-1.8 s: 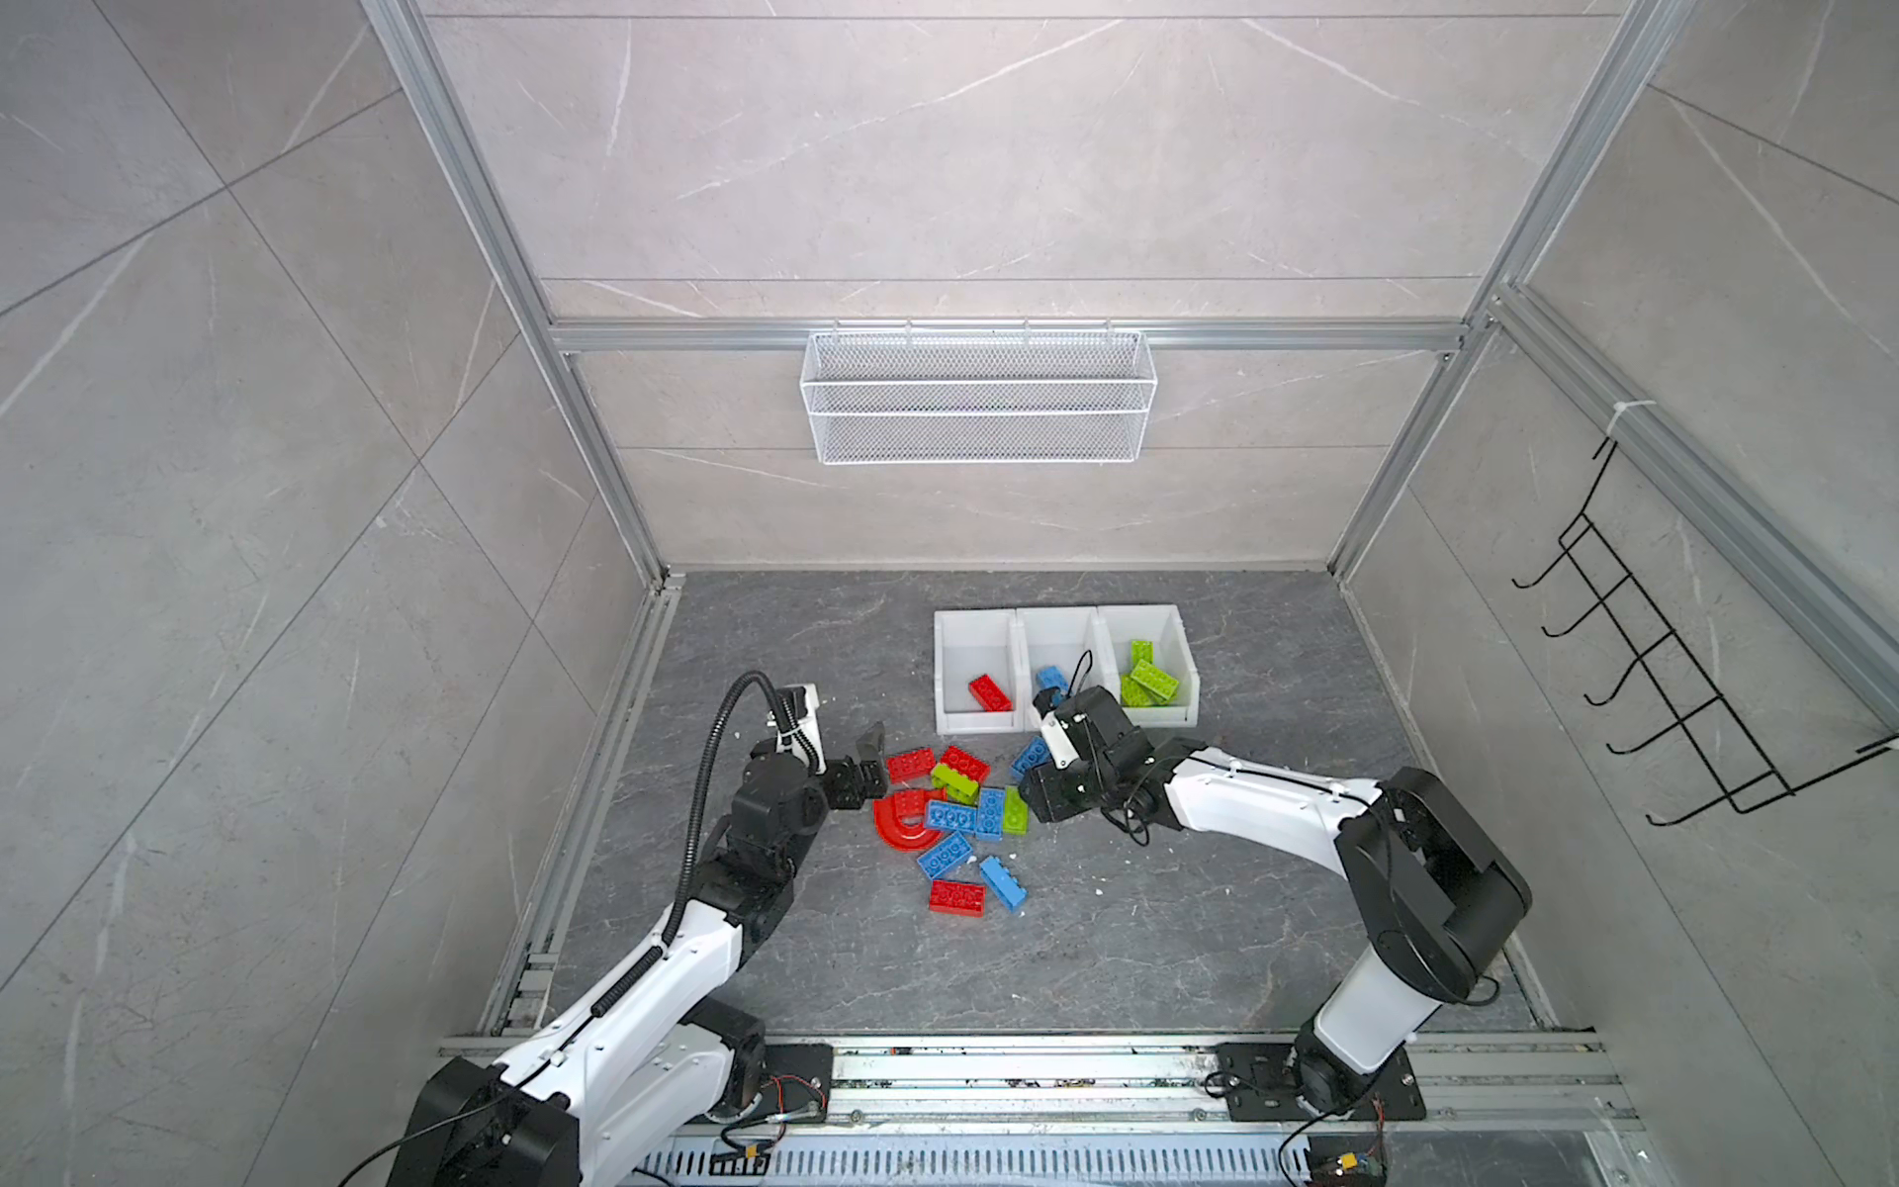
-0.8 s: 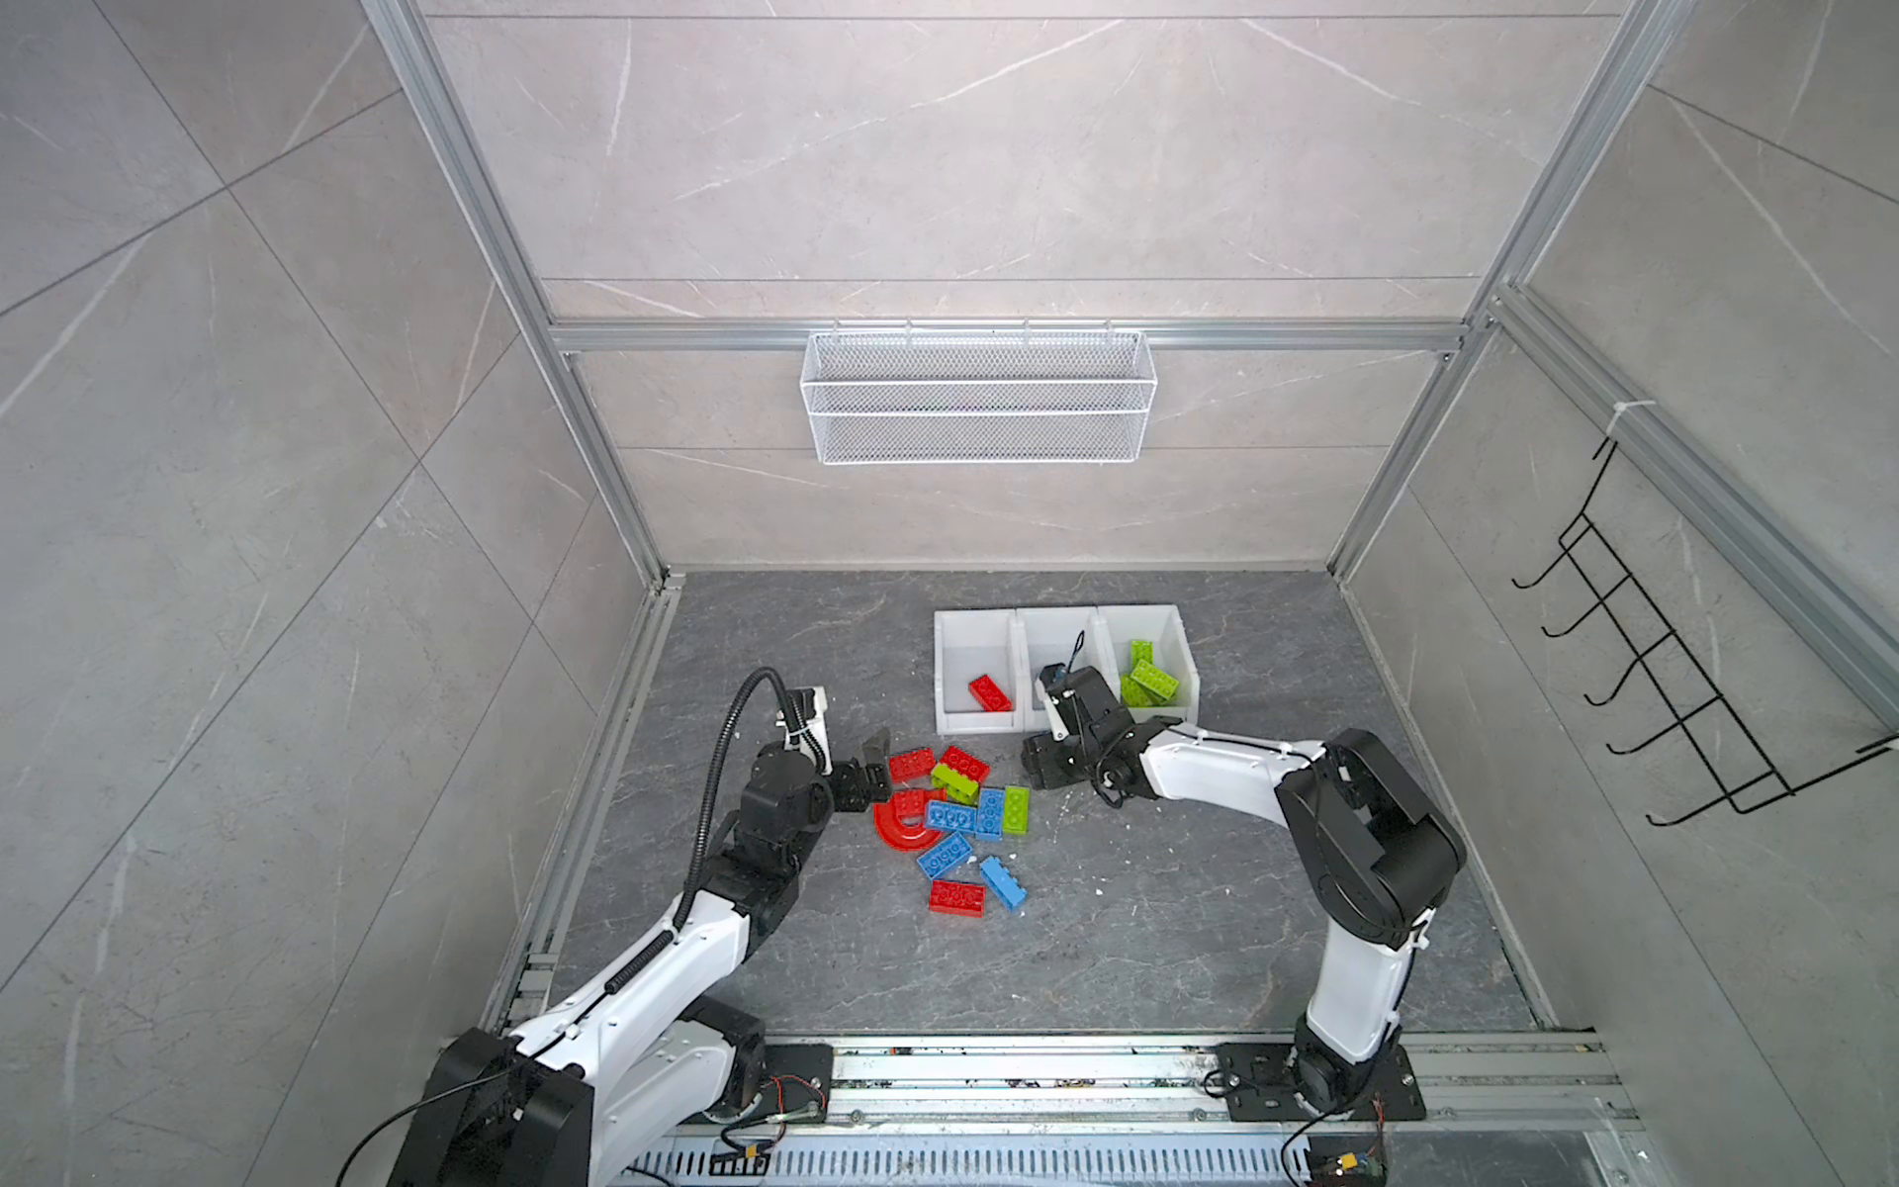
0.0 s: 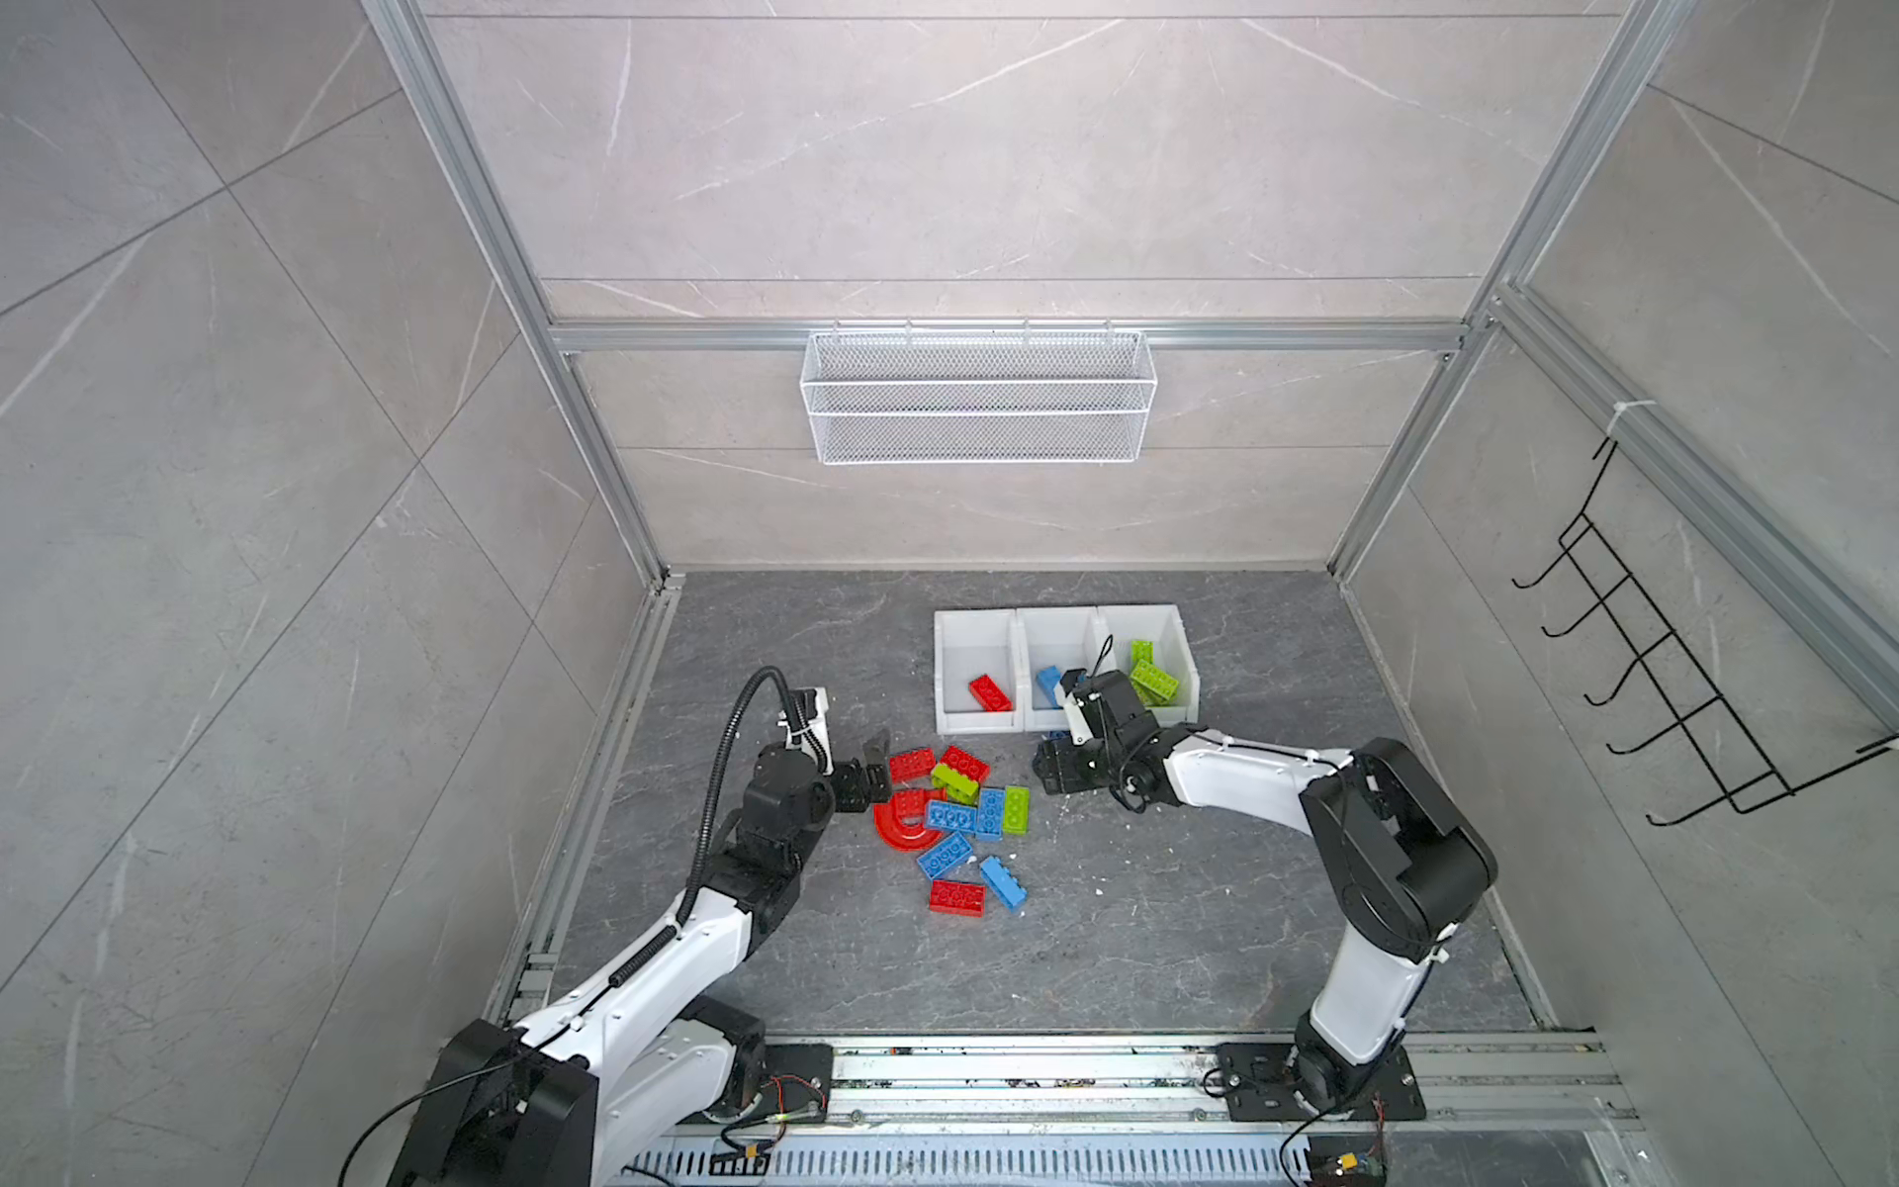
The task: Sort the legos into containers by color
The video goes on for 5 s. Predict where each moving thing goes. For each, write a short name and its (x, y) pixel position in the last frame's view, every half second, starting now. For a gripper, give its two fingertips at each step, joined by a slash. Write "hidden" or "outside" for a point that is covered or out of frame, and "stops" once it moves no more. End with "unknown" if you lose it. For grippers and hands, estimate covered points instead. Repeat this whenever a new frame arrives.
blue lego brick: hidden hidden (1055, 746) (1058, 714) (1056, 674) (1065, 680) hidden (1065, 680) stops
lime green lego brick: (1015, 810) (1015, 810) (1015, 810) (1015, 810) (1015, 810) (1015, 810) (1015, 810) (1015, 810) (1027, 808) (1052, 805) (1057, 807)
right gripper: (1044, 780)/(1041, 751) (1050, 777)/(1045, 747) (1057, 768)/(1052, 740) (1058, 739)/(1055, 712) (1056, 694)/(1052, 665) (1056, 714)/(1047, 683) (1036, 777)/(1022, 747) (1025, 818)/(1009, 788) (1034, 814)/(1017, 784) (1054, 806)/(1038, 776) (1046, 821)/(1030, 790)

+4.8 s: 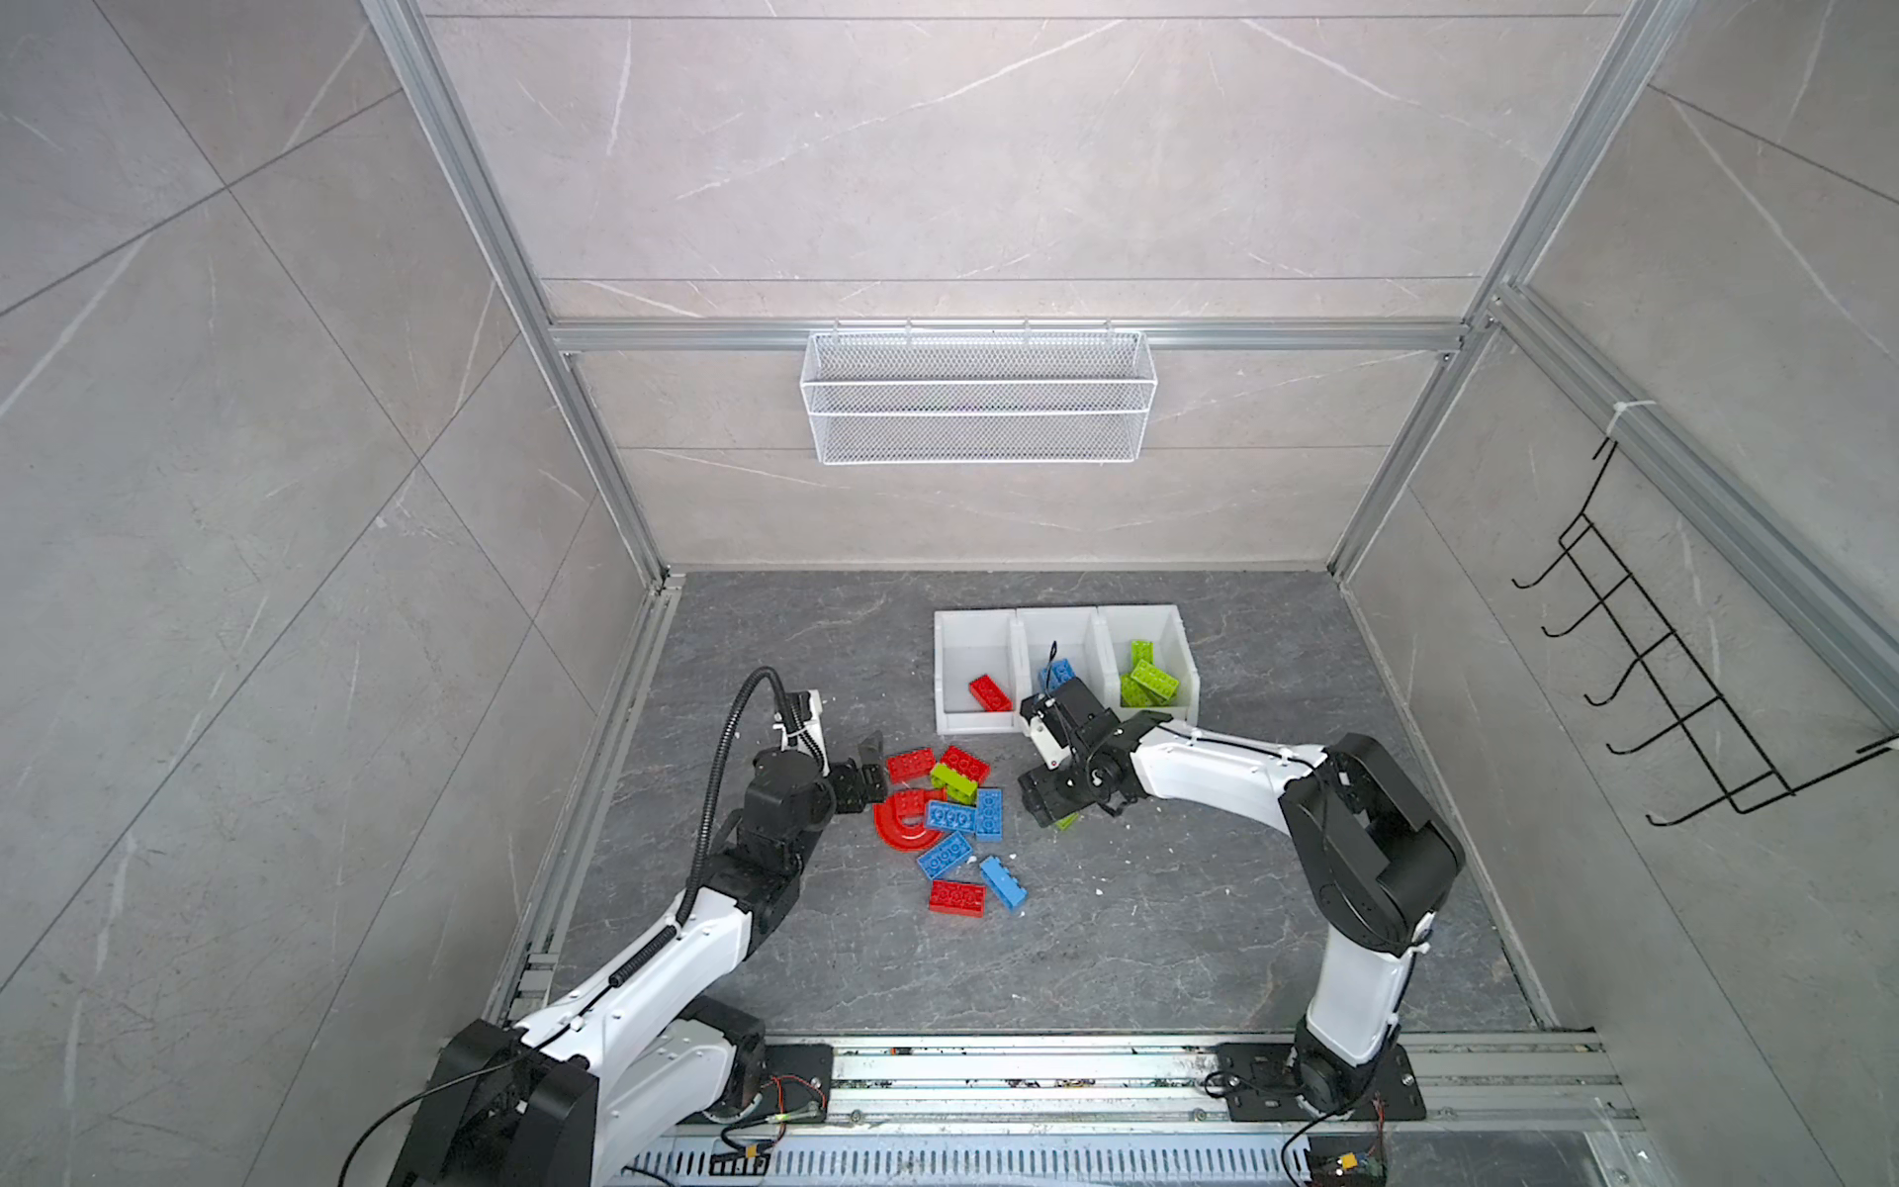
lime green lego brick: (1056, 807) (1059, 807) (1093, 752) (1136, 681) (1145, 674) (1145, 680) (1145, 680) (1145, 680) (1145, 680) (1145, 680) hidden
long light blue lego brick: (1003, 881) (1003, 881) (1003, 881) (1003, 881) (1003, 881) (1003, 881) (1003, 881) (1007, 879) (1012, 875) (1038, 826) (1080, 721)
right gripper: (1044, 822)/(1027, 789) (1050, 819)/(1036, 792) (1089, 777)/(1077, 751) (1129, 705)/(1121, 676) (1136, 674)/(1130, 641) (1086, 758)/(1071, 728) (1007, 843)/(982, 819) (1000, 868)/(975, 846) (1012, 878)/(988, 858) (1045, 840)/(1025, 816) (1089, 733)/(1077, 706)

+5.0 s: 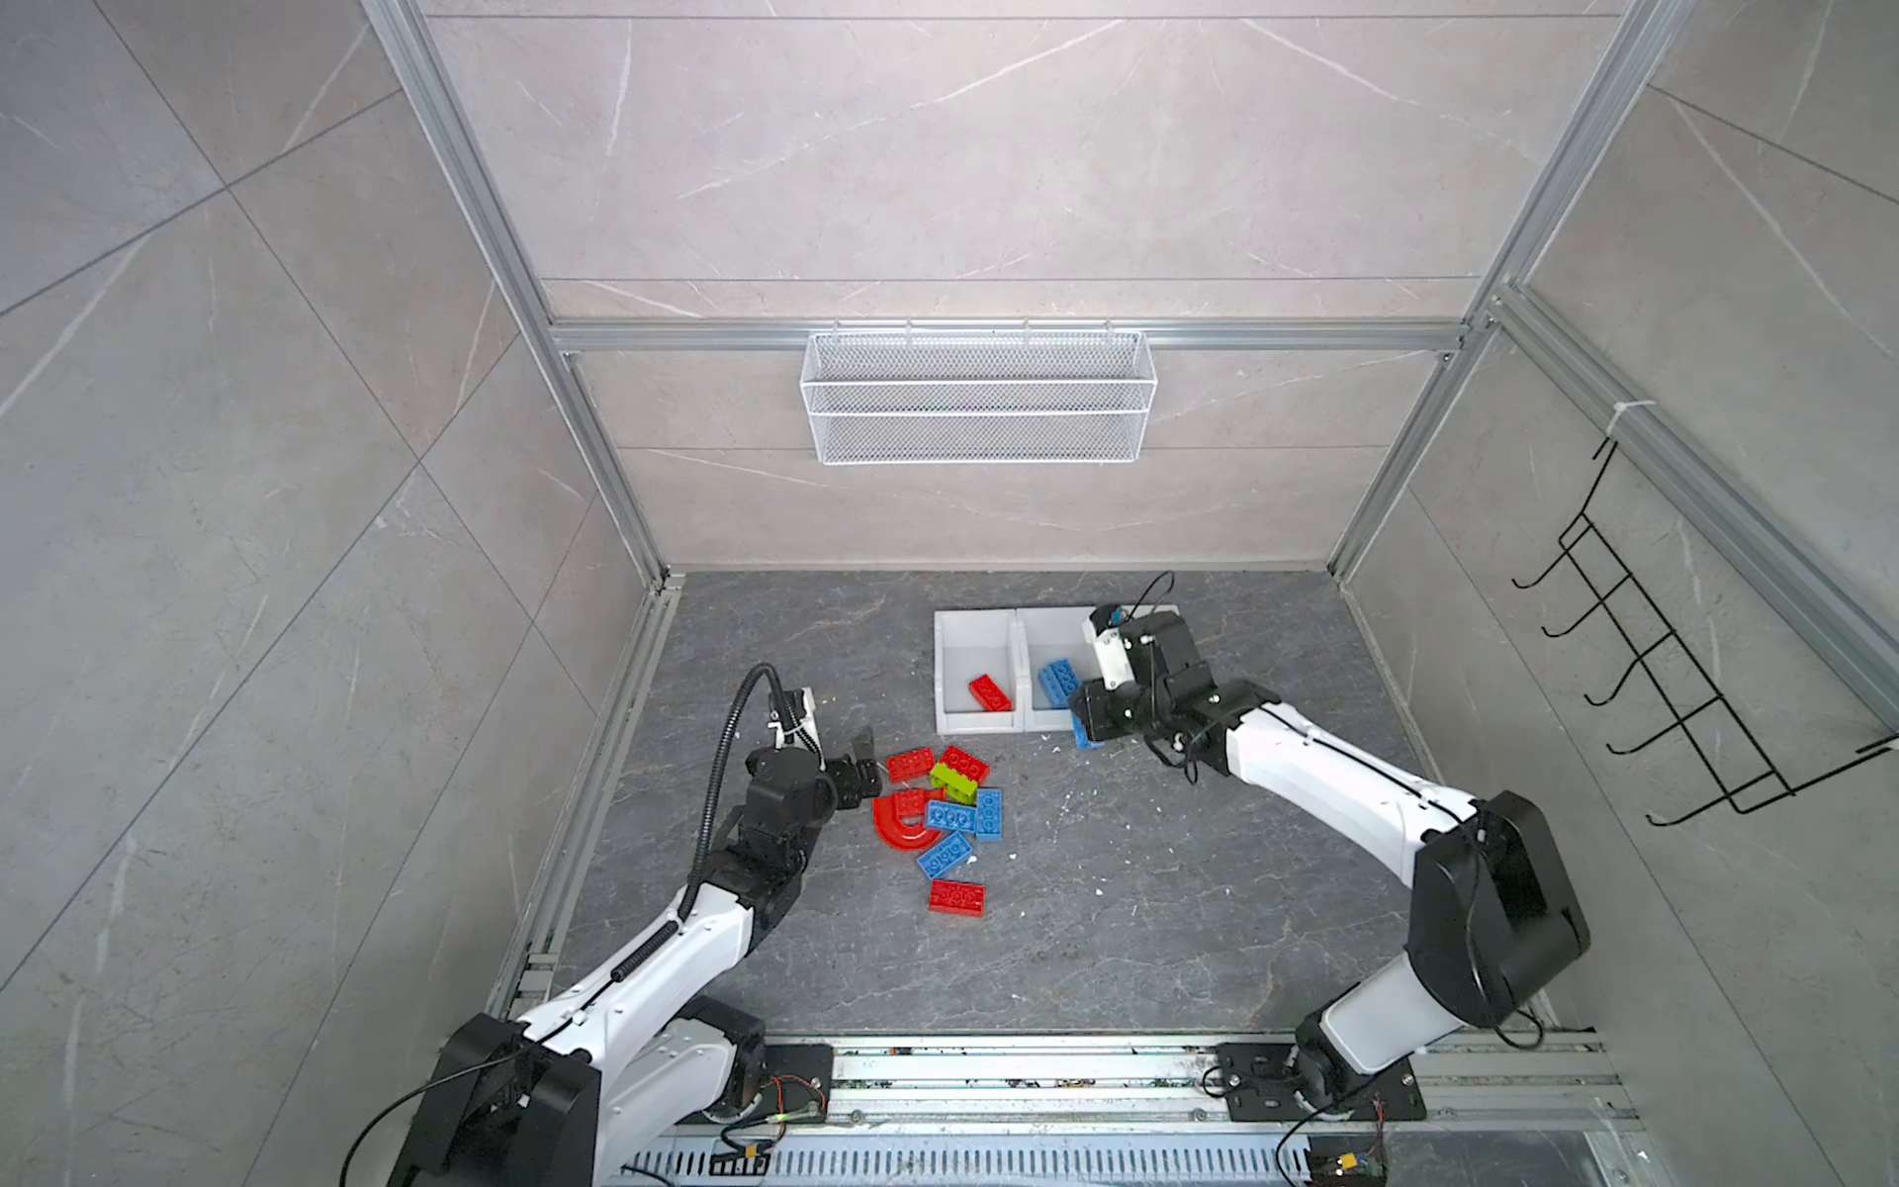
long light blue lego brick: (1080, 721) (1058, 663) (1056, 642) stops
right gripper: (1089, 733)/(1077, 706) (1067, 669)/(1055, 642) (1075, 684)/(1063, 653) (1018, 788)/(999, 760) (1003, 827)/(980, 798) (1008, 826)/(986, 795) (1015, 819)/(994, 786) stops

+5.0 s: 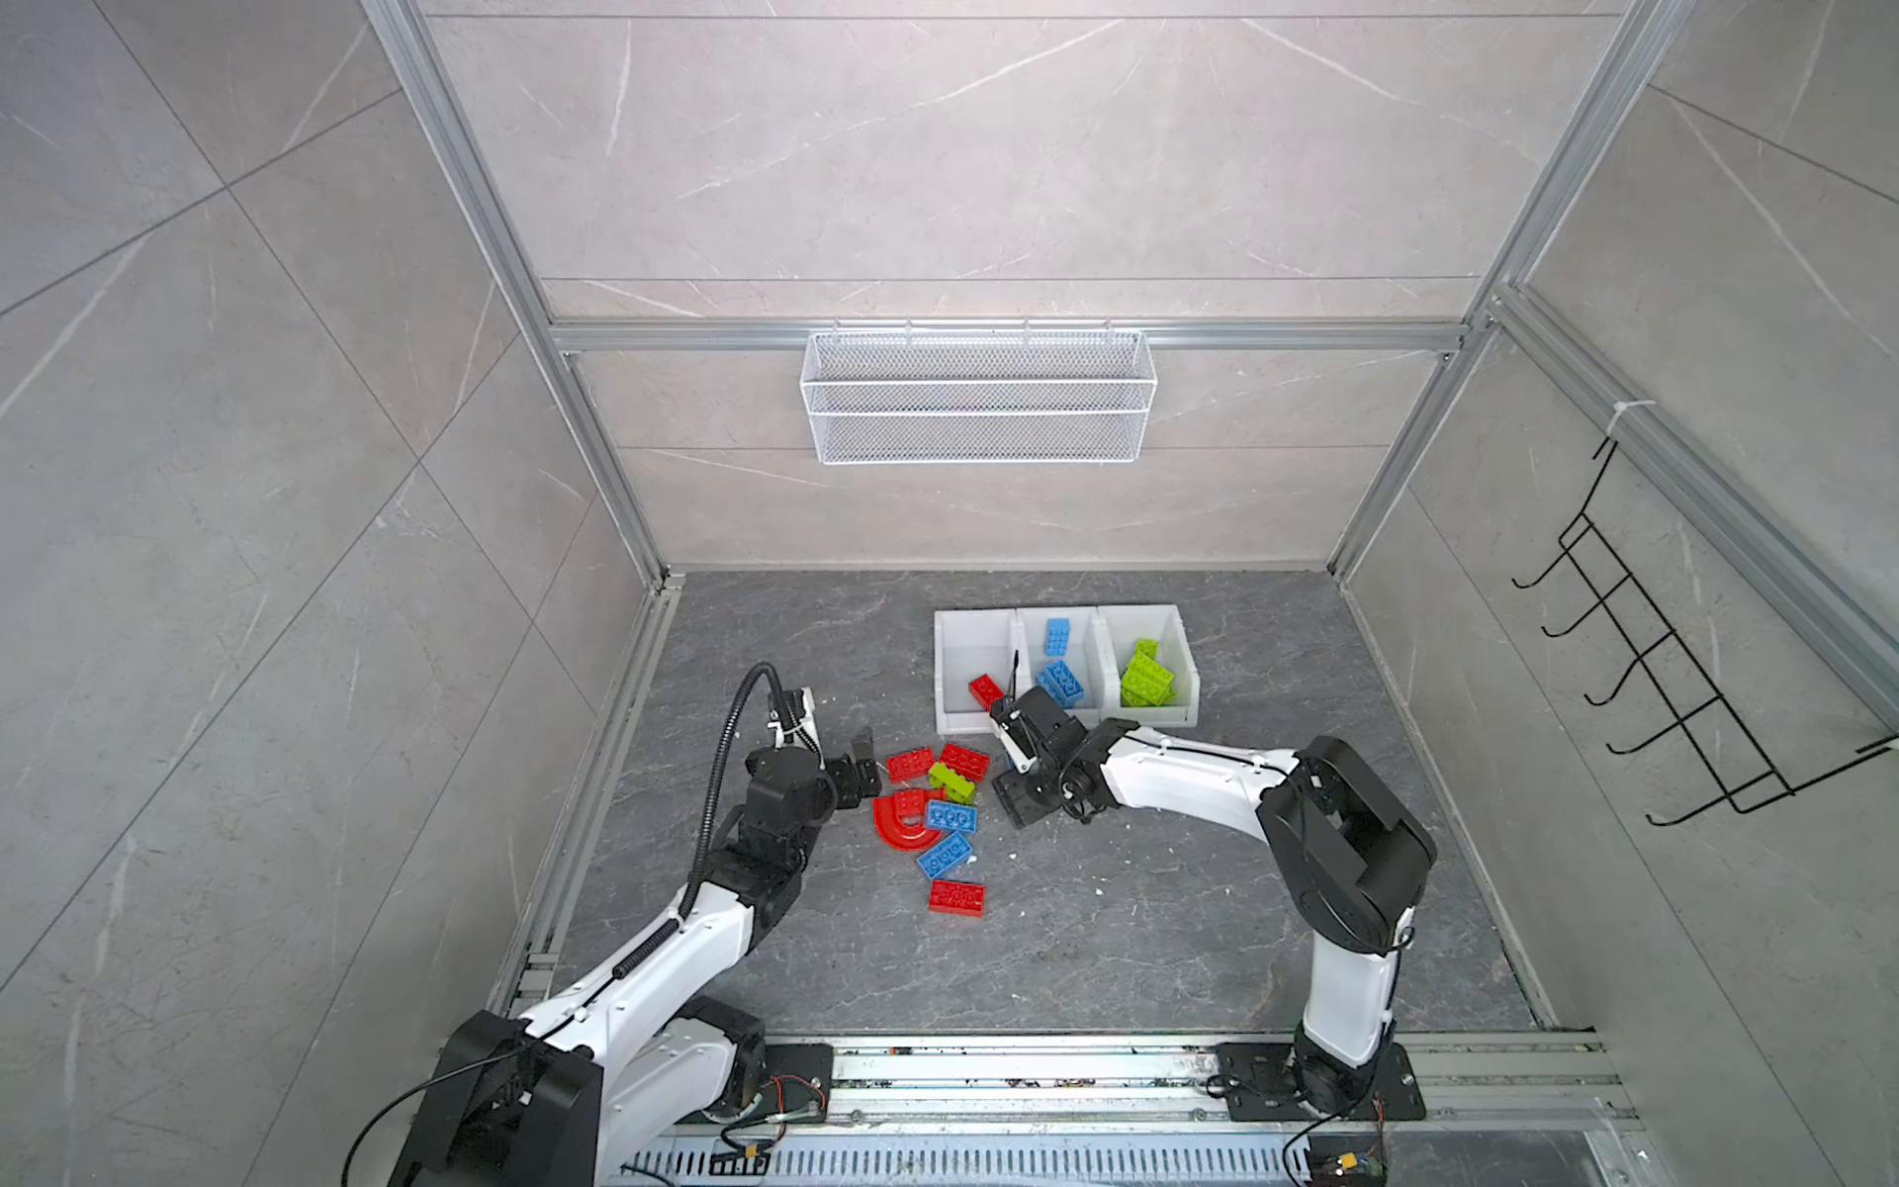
left gripper: (866, 733)/(878, 780) (866, 733)/(878, 780) (866, 733)/(878, 780) (866, 732)/(878, 780) (871, 731)/(882, 780) (881, 733)/(890, 780) (909, 758)/(917, 803) (959, 850)/(963, 893) (964, 876)/(965, 916) stops
right gripper: (1021, 822)/(1000, 789) (1023, 822)/(1004, 791) (1039, 789)/(1023, 760) (1056, 719)/(1046, 692) (1070, 705)/(1058, 672) (1104, 745)/(1083, 697) (1104, 784)/(1076, 734) stops

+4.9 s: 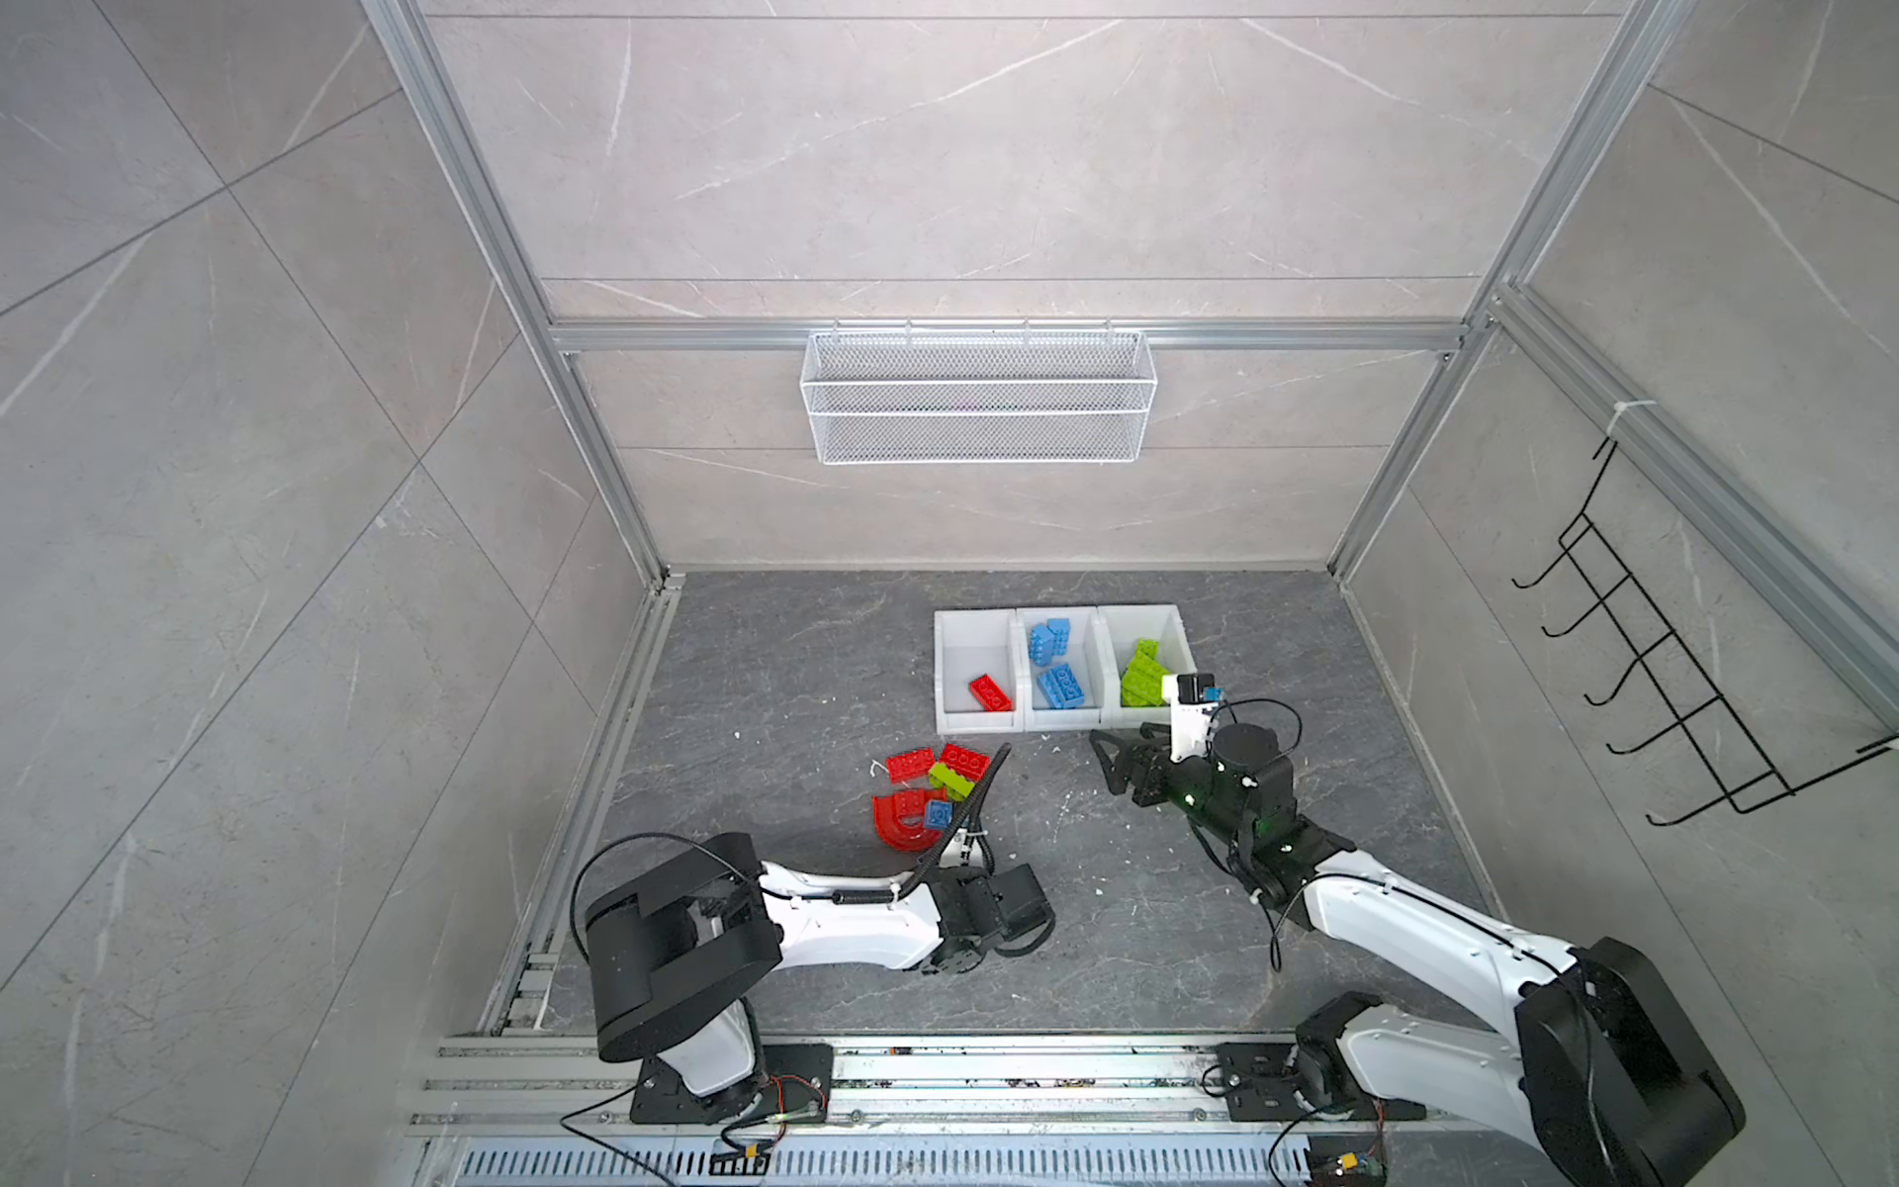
red lego arch: (902, 825) (902, 825) hidden hidden (902, 825) (902, 825) hidden hidden hidden (944, 828) (944, 828)
left gripper: (961, 881)/(961, 914) (965, 868)/(965, 897) (980, 797)/(986, 824) (985, 718)/(1004, 732) (976, 680)/(1012, 685) (957, 742)/(978, 763) (948, 817)/(949, 860) (978, 820)/(981, 861) (1026, 814)/(1031, 853) (898, 756)/(906, 804) (823, 735)/(837, 783)
right gripper: (1113, 789)/(1089, 733) (1113, 789)/(1089, 733) (1112, 790)/(1088, 733) (1109, 791)/(1083, 735) (1107, 792)/(1080, 736) (1104, 794)/(1076, 738) (1100, 795)/(1071, 743) (1097, 794)/(1070, 743) (1095, 790)/(1069, 740) (1024, 808)/(999, 775) (982, 827)/(961, 793)

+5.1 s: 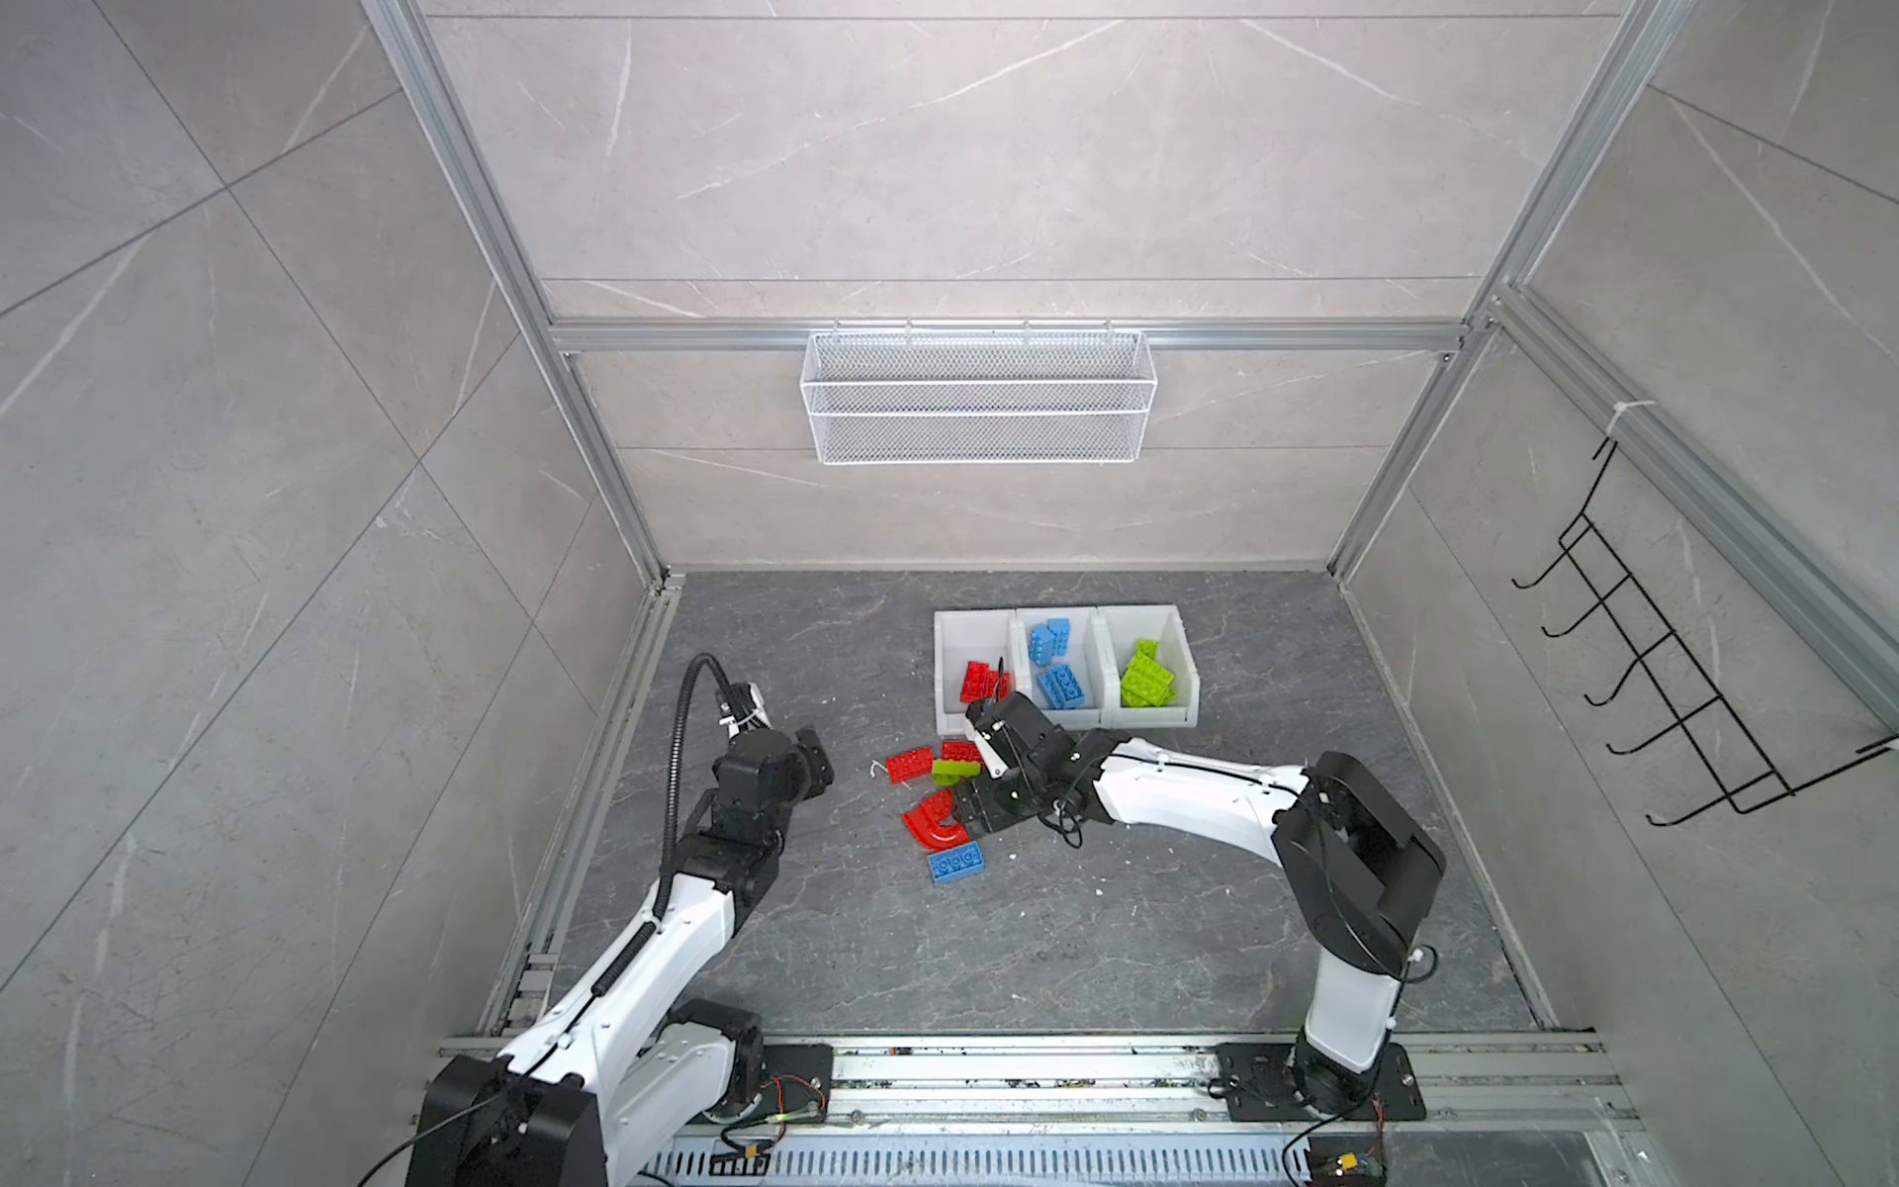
blue lego brick: hidden (994, 795) hidden hidden hidden (1065, 668) hidden hidden hidden (1062, 665) (1062, 665)
right gripper: (976, 831)/(955, 795) (1000, 831)/(985, 795) (1003, 825)/(988, 790) (1005, 820)/(991, 785) (1015, 816)/(1000, 783) (1058, 724)/(1048, 694) (1060, 716)/(1047, 683) (1042, 751)/(1025, 712) (1024, 786)/(1003, 742) (947, 901)/(929, 863) (926, 920)/(905, 884)

